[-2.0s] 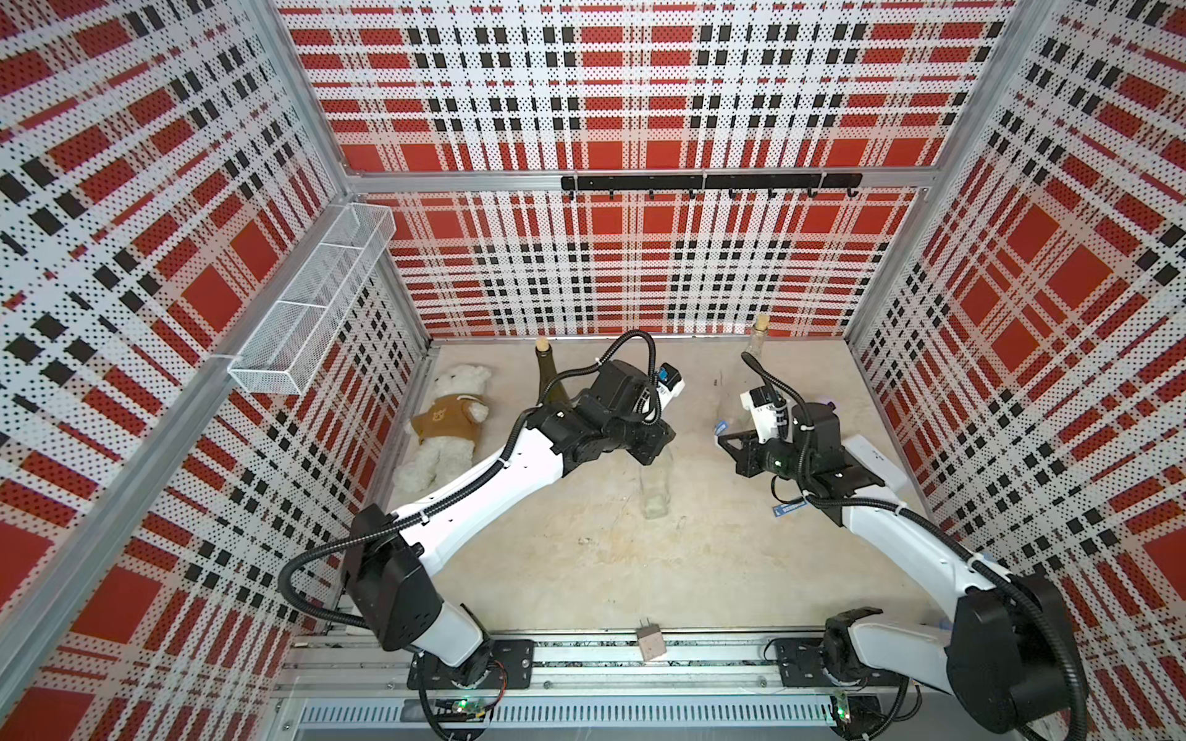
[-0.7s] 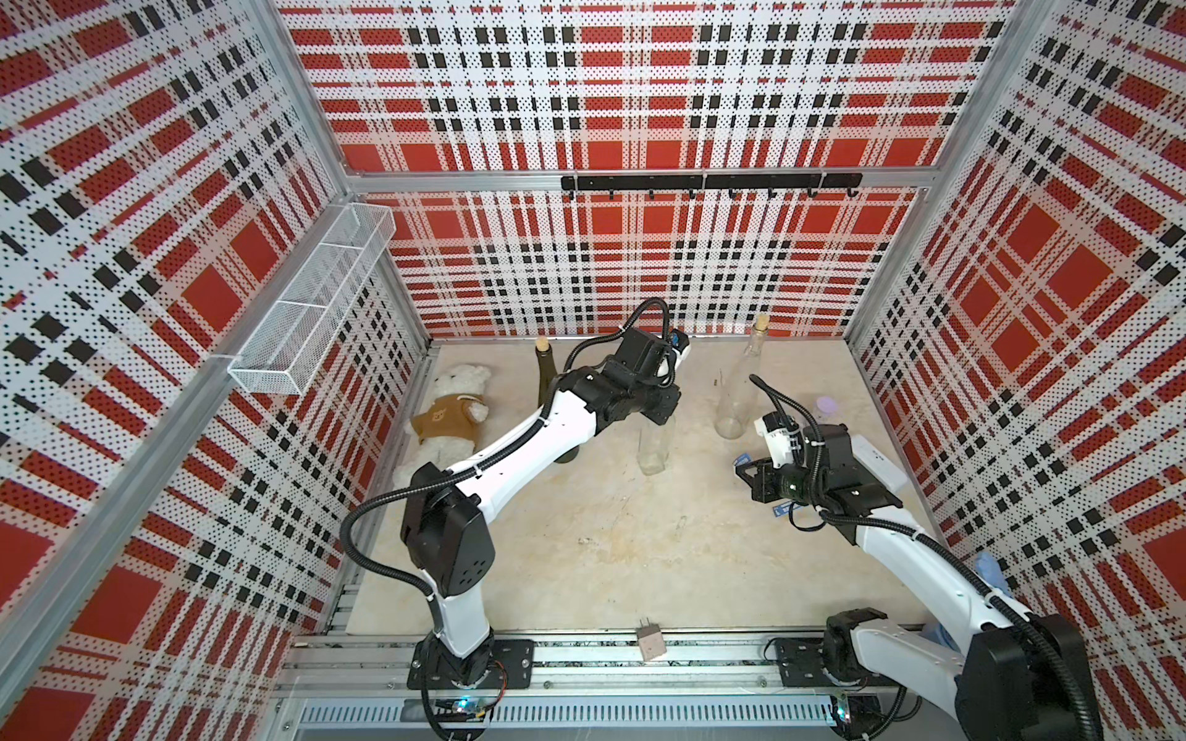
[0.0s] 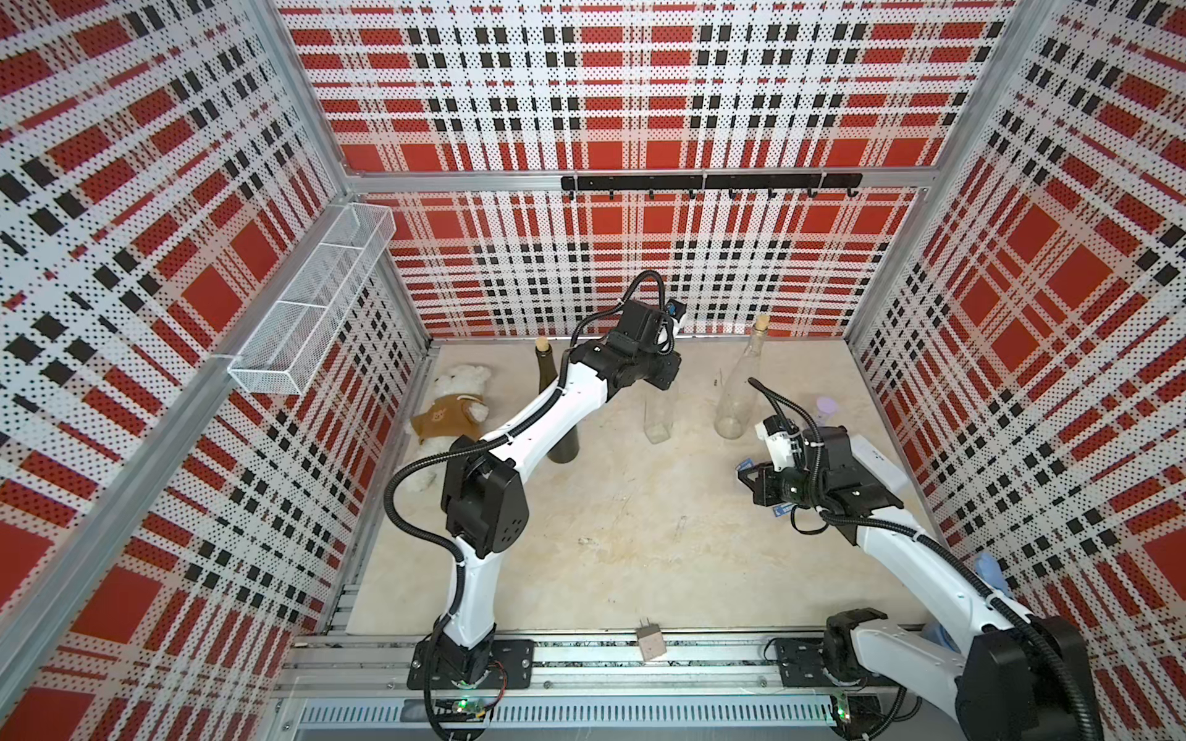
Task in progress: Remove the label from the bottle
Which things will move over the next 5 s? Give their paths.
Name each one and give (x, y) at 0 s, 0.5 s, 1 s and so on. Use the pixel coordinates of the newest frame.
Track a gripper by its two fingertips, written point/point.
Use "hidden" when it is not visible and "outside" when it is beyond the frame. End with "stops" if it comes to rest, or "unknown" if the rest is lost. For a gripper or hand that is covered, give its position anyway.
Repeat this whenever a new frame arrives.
small blue label: (745, 465) (745, 465) (745, 471) hidden hidden hidden hidden hidden hidden (743, 500) (743, 500)
robot's left gripper: (665, 357)/(678, 365) (655, 362)/(684, 378) (658, 339)/(699, 365) (644, 327)/(693, 357) (631, 342)/(679, 371) (628, 344)/(677, 371) (628, 343)/(677, 369) (627, 345)/(675, 371) (613, 342)/(663, 366) (568, 341)/(624, 357) (499, 355)/(555, 356)
robot's right gripper: (739, 475)/(739, 475) (739, 475)/(740, 475) (739, 477)/(740, 477) (740, 496)/(741, 496) (740, 499)/(740, 499) (729, 499)/(745, 501) (723, 497)/(740, 499) (716, 496)/(735, 499) (725, 486)/(745, 489) (733, 467)/(755, 468) (727, 466)/(762, 465)

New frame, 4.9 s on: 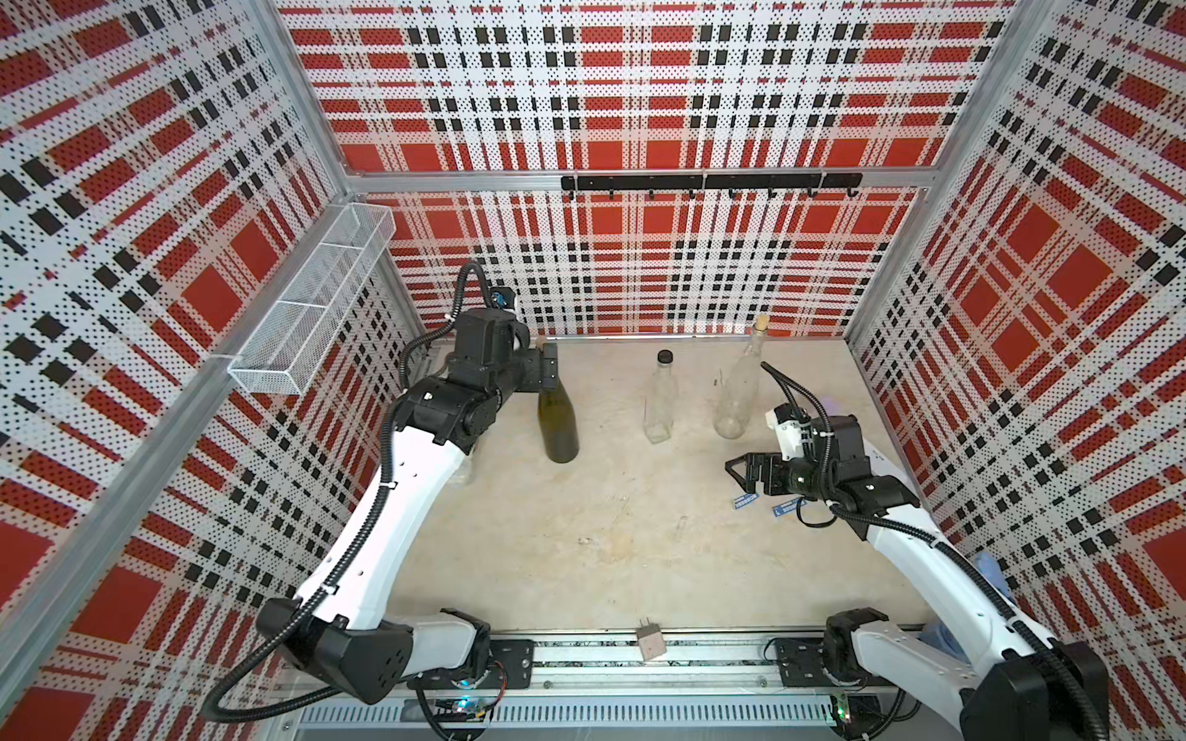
dark green wine bottle: (556, 408) (556, 408) (556, 408) (556, 408) (562, 411) (585, 430) (617, 456) (634, 471) stops
robot's left gripper: (497, 352)/(554, 354) (520, 359)/(563, 360) (532, 356)/(560, 357) (542, 352)/(558, 353) (550, 355)/(566, 357) (579, 372)/(594, 377) (623, 400)/(636, 409) (637, 400)/(652, 413) (622, 387)/(662, 418) (605, 415)/(659, 441) (606, 410)/(656, 422)

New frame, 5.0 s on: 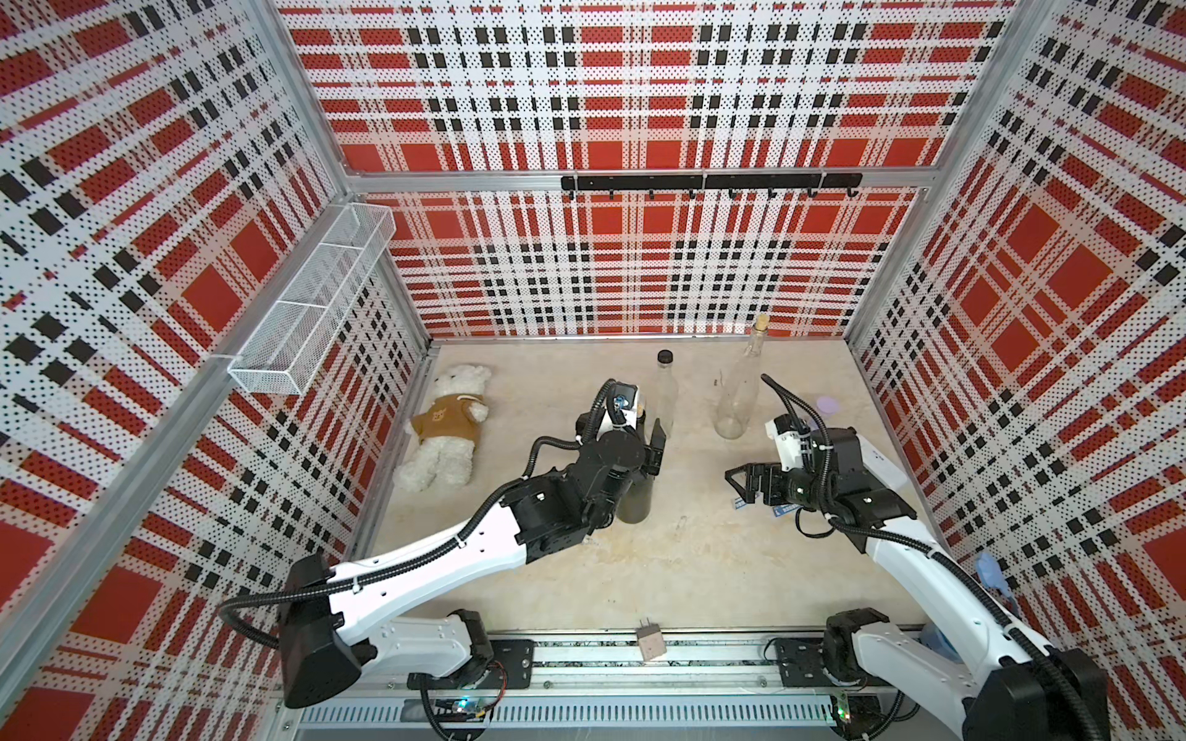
robot's left gripper: (606, 410)/(656, 422) (614, 412)/(650, 420) (628, 411)/(644, 416) (628, 412)/(642, 419) (647, 422)/(659, 434) (658, 417)/(670, 428) (663, 417)/(677, 427) (659, 422)/(673, 432) stops
robot's right gripper: (727, 475)/(762, 473) (727, 474)/(762, 473) (728, 474)/(763, 473) (728, 473)/(763, 471) (729, 474)/(763, 473) (717, 481)/(740, 475) (690, 491)/(706, 485) (684, 489)/(696, 484) (673, 499)/(683, 493) (665, 494)/(675, 488) (668, 492)/(671, 490)

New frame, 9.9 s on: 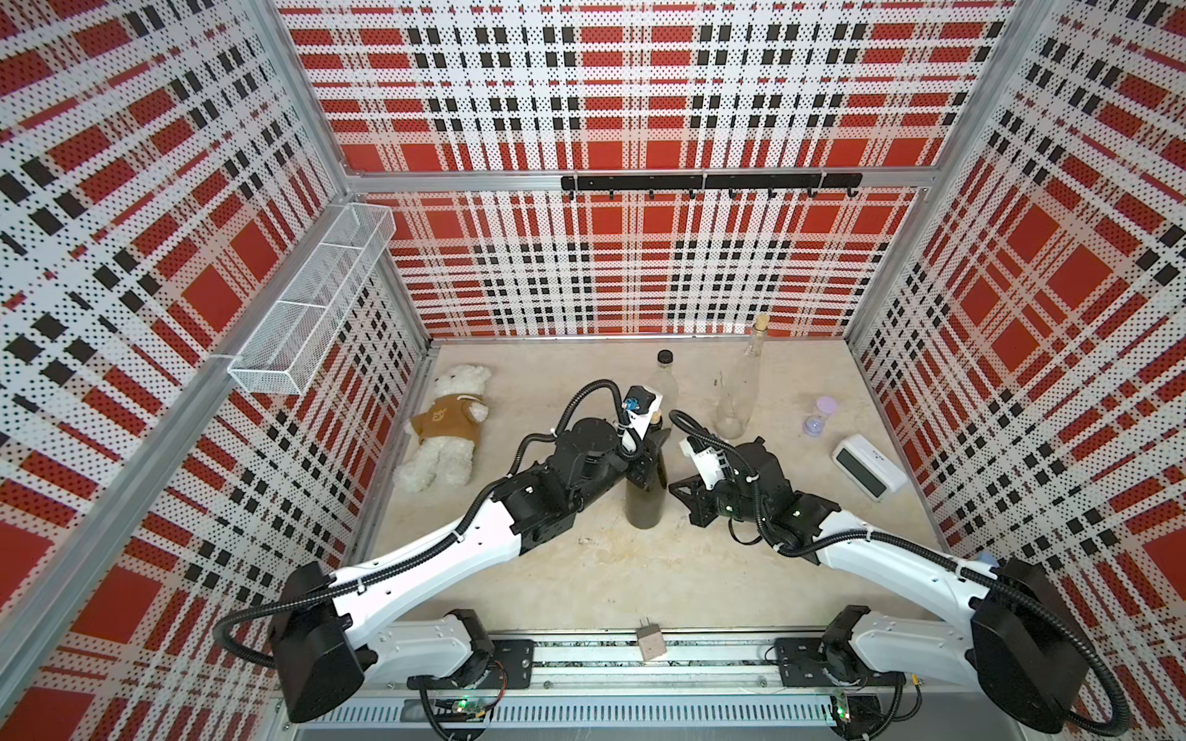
robot's right gripper: (670, 487)/(670, 487) (680, 478)/(681, 477) (667, 491)/(677, 483) (669, 491)/(673, 488) (667, 488)/(668, 487) (670, 484)/(670, 484) (681, 473)/(682, 473) (677, 475)/(690, 465) (669, 488)/(679, 480) stops

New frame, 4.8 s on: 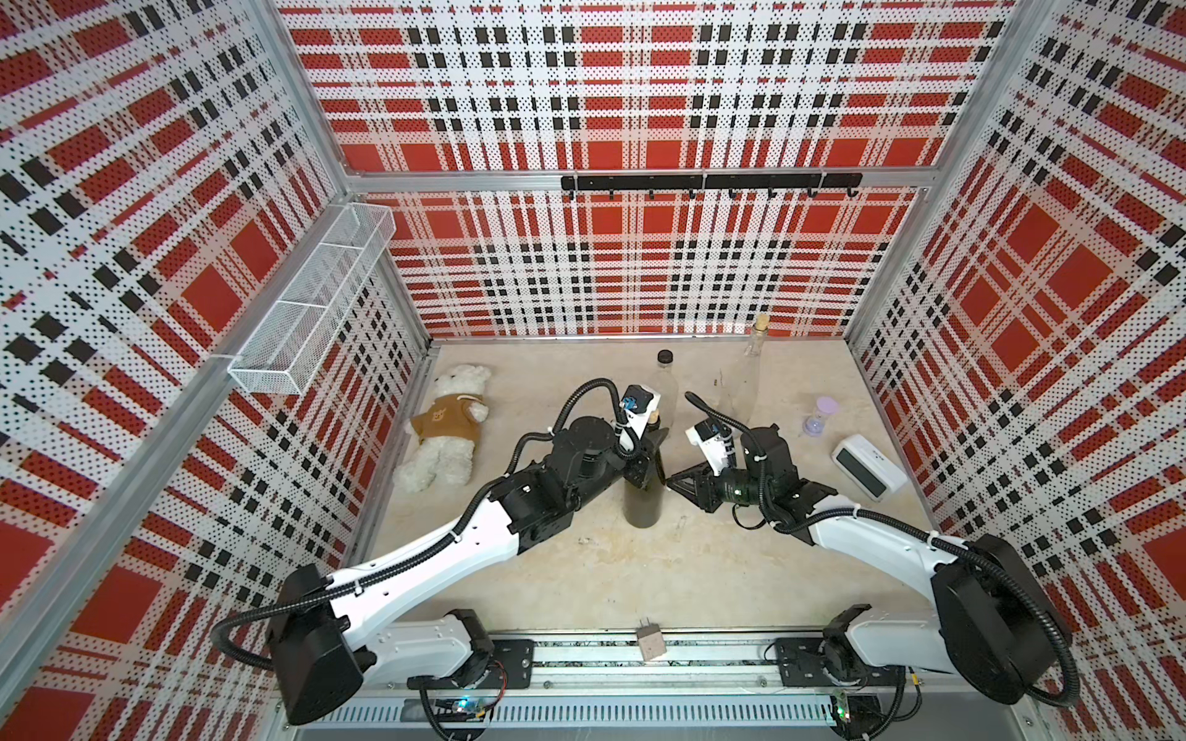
robot's right gripper: (666, 483)/(670, 480) (664, 483)/(669, 479) (664, 483)/(669, 479) (664, 483)/(665, 483) (672, 478)/(672, 478) (674, 475)/(674, 474) (677, 463)/(677, 463) (687, 455)/(694, 451) (702, 459)/(711, 454) (706, 463)/(719, 455) (697, 472)/(710, 464)

